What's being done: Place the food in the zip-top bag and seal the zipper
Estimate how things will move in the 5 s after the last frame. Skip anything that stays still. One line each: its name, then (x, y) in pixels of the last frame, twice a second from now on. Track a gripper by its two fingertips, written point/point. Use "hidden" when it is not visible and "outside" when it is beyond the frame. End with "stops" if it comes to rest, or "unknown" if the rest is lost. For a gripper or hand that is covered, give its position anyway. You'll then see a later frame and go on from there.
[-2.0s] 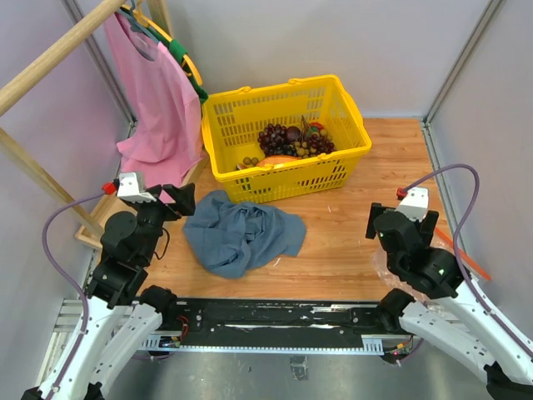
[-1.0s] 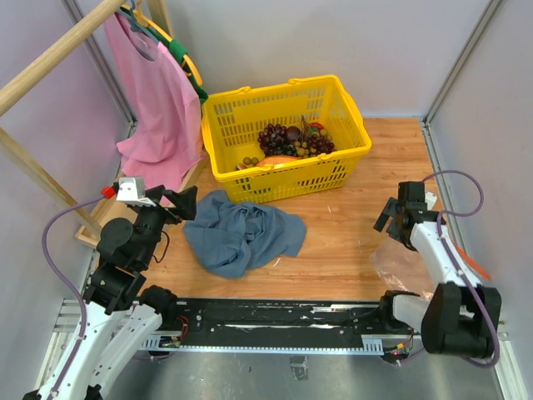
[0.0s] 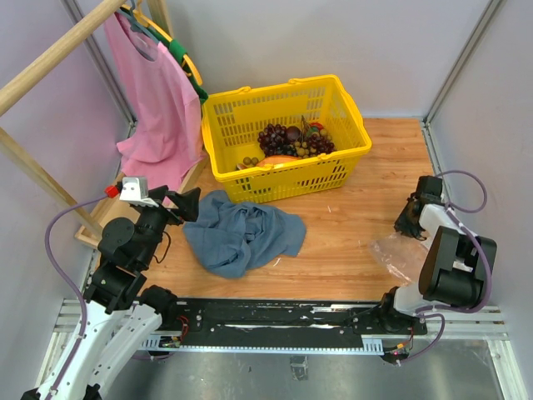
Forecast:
clear zip-top bag with orange zipper: (420, 259) (392, 251) (356, 233) (327, 230) (314, 231) (314, 235) (313, 235) (310, 229) (312, 232) (313, 234) (317, 230)
robot's left gripper: (169, 186)/(199, 187) (180, 186)/(208, 188) (215, 188)/(236, 193) (252, 206)/(270, 210) (275, 217)/(288, 218) (286, 222)/(287, 222) (289, 216)/(290, 217) (295, 216)/(296, 217) (296, 221)/(297, 223) (299, 232)/(299, 233) (293, 225)/(305, 243)
robot's right gripper: (398, 231)/(401, 232) (372, 225)/(373, 225) (339, 223)/(340, 222) (312, 236)/(312, 236) (298, 242)/(298, 241) (295, 244)/(301, 235) (313, 207)/(337, 196) (310, 197)/(337, 195) (308, 192)/(334, 192) (313, 206)/(332, 206) (323, 208)/(324, 208)

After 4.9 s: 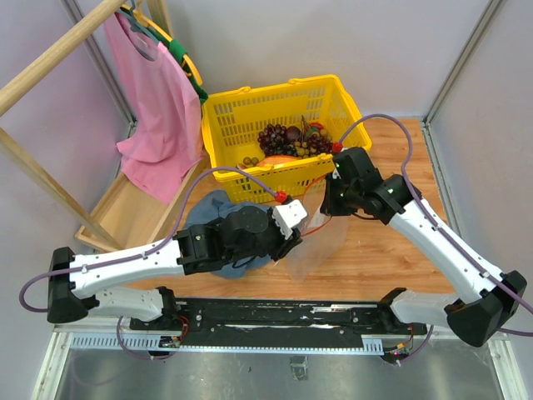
clear zip-top bag with orange zipper: (316, 232) (318, 222) (311, 223) (309, 222) (300, 227) (293, 227) (286, 214) (290, 213) (263, 190) (235, 170) (192, 158)
yellow plastic basket of fruit: (285, 138) (285, 138) (285, 138) (285, 138) (285, 138) (285, 138) (298, 145) (346, 160) (355, 162) (361, 163) (361, 163)
orange and dark red food slice: (279, 163) (279, 163) (279, 163) (279, 163) (279, 163) (279, 163) (291, 169) (334, 182) (342, 184) stops
robot's left gripper: (296, 229)/(303, 240) (281, 206)/(306, 221) (286, 201)/(309, 207) (281, 209)/(281, 209) (266, 213)/(266, 213) (260, 211)/(260, 211) (260, 198)/(260, 198) (264, 184)/(264, 184) (235, 151)/(235, 151) (194, 148)/(194, 148) (185, 148)/(185, 148)
robot's right gripper: (322, 209)/(323, 209) (324, 205)/(325, 204) (312, 209)/(312, 209) (313, 207)/(314, 206) (293, 206)/(309, 194) (310, 150)/(330, 142) (335, 162)/(357, 160) (381, 189)/(408, 193) (378, 184)/(406, 186) (353, 168)/(380, 163) (345, 167)/(369, 159)

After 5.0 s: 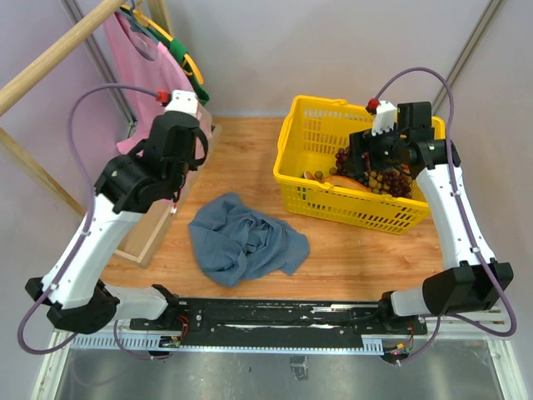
clear zip-top bag with orange zipper: (192, 158) (219, 162) (232, 170) (229, 172) (227, 174) (225, 174) (223, 173) (228, 164) (235, 157) (240, 156) (245, 156)
orange and dark red food slice: (346, 185) (346, 185) (346, 185) (348, 185) (349, 184) hidden hidden (353, 152) (327, 132) (295, 111) (273, 102)
robot's left gripper: (183, 147)/(183, 147) (232, 153)/(232, 153) (237, 161)/(237, 161) (237, 164)/(237, 164) (235, 162)/(235, 162) (234, 162)/(234, 162) (233, 161)/(233, 161) (232, 155)/(232, 155) (236, 144)/(236, 144) (240, 144)/(240, 144) (243, 142)/(243, 142)
robot's right gripper: (345, 167)/(369, 159) (338, 182)/(359, 170) (337, 198)/(356, 187) (337, 200)/(354, 191) (339, 197)/(348, 193) (337, 203)/(342, 201) (335, 205)/(338, 204) (343, 164)/(345, 162) (325, 124)/(328, 123) (278, 112)/(281, 111) (264, 101)/(267, 101)

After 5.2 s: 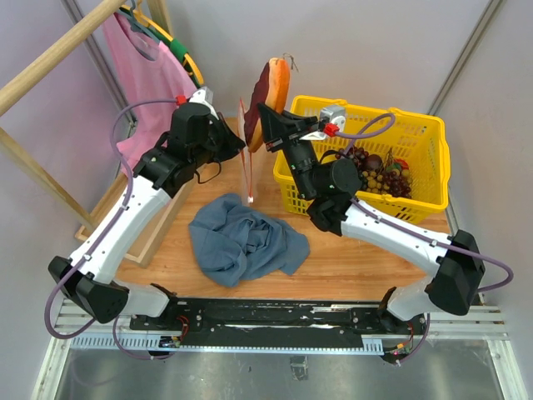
clear zip-top bag with orange zipper: (247, 156) (248, 167) (249, 171) (250, 172) (252, 173) (251, 171) (249, 167) (249, 166) (250, 170) (251, 178) (252, 181)
orange and dark red food slice: (267, 102) (270, 112) (268, 118) (264, 132) (262, 149) (256, 165) (250, 181) (248, 189) (251, 193) (257, 199) (257, 203)
robot's left gripper: (243, 142)/(243, 142) (244, 159)/(244, 159) (247, 158)/(247, 158) (246, 157)/(246, 157) (250, 157)/(250, 157) (245, 156)/(245, 156) (238, 152)/(238, 152) (239, 154)/(239, 154) (240, 164)/(241, 164) (240, 183)/(242, 183) (241, 177)/(241, 177)
robot's right gripper: (260, 102)/(263, 102) (261, 114)/(264, 113) (265, 113)/(267, 112) (260, 133)/(263, 132) (256, 144)/(259, 143) (248, 167)/(262, 159) (274, 151)/(291, 142) (258, 178)/(270, 173) (259, 173)/(259, 173) (259, 171)/(260, 171) (264, 175)/(272, 170)

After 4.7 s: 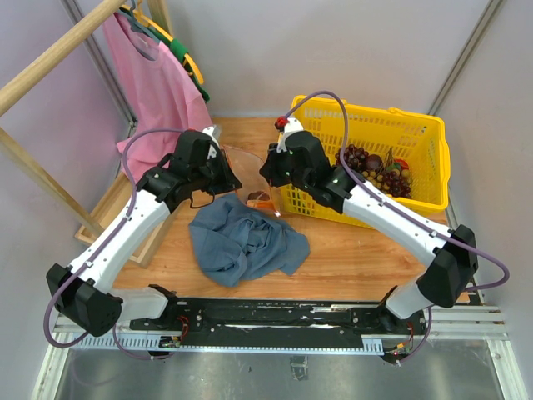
clear zip-top bag with orange zipper: (252, 180) (252, 181) (252, 182) (252, 183) (253, 184) (254, 184) (257, 182) (258, 181) (261, 178) (251, 180) (239, 172)
orange and dark red food slice: (258, 201) (256, 204) (254, 206) (254, 207) (254, 206) (256, 194) (256, 182) (253, 177) (256, 178) (249, 185) (234, 183)
robot's left gripper: (241, 185)/(241, 185) (243, 175)/(243, 175) (245, 177)/(245, 177) (246, 177)/(246, 177) (247, 178)/(247, 178) (248, 179)/(248, 179) (249, 180)/(249, 180) (255, 181)/(255, 181) (261, 177)/(261, 177) (243, 175)/(243, 175) (234, 159)/(234, 159)
robot's right gripper: (261, 171)/(262, 170) (258, 183)/(264, 176) (252, 214)/(255, 206) (253, 216)/(254, 211) (255, 211)/(255, 211) (253, 193)/(253, 192) (250, 159)/(250, 159) (240, 149)/(241, 149) (237, 142)/(242, 138) (244, 167)/(258, 153) (306, 159)/(328, 145)

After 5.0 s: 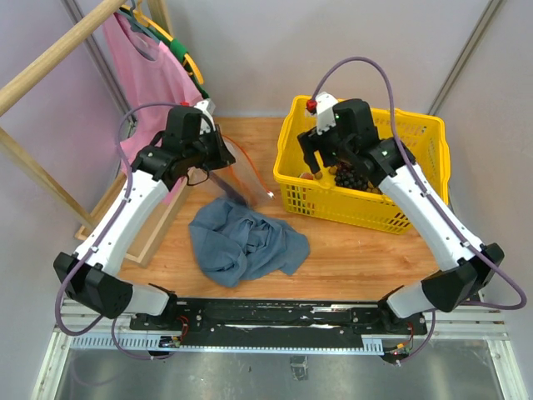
clear zip-top bag with orange zipper: (239, 172) (241, 171) (242, 170) (243, 171) (246, 172) (248, 173) (253, 173) (248, 167) (239, 158) (238, 163) (242, 169)
orange and dark red food slice: (234, 183) (237, 182) (239, 180) (240, 181) (241, 184) (245, 185) (249, 185) (240, 179) (225, 171) (225, 176) (232, 185)
robot's left gripper: (234, 159)/(234, 159) (245, 160)/(245, 160) (239, 153)/(239, 153) (243, 161)/(243, 161) (239, 160)/(239, 160) (244, 153)/(244, 153) (248, 153)/(248, 153) (248, 157)/(248, 157) (220, 130)/(220, 130) (221, 156)/(221, 156) (228, 154)/(228, 154)
robot's right gripper: (305, 159)/(327, 145) (319, 172)/(343, 165) (297, 182)/(319, 181) (306, 191)/(329, 191) (304, 192)/(329, 191) (307, 167)/(334, 163) (267, 154)/(289, 146) (262, 158)/(266, 157) (263, 153)/(264, 153) (266, 173)/(267, 173) (263, 169)/(278, 165)

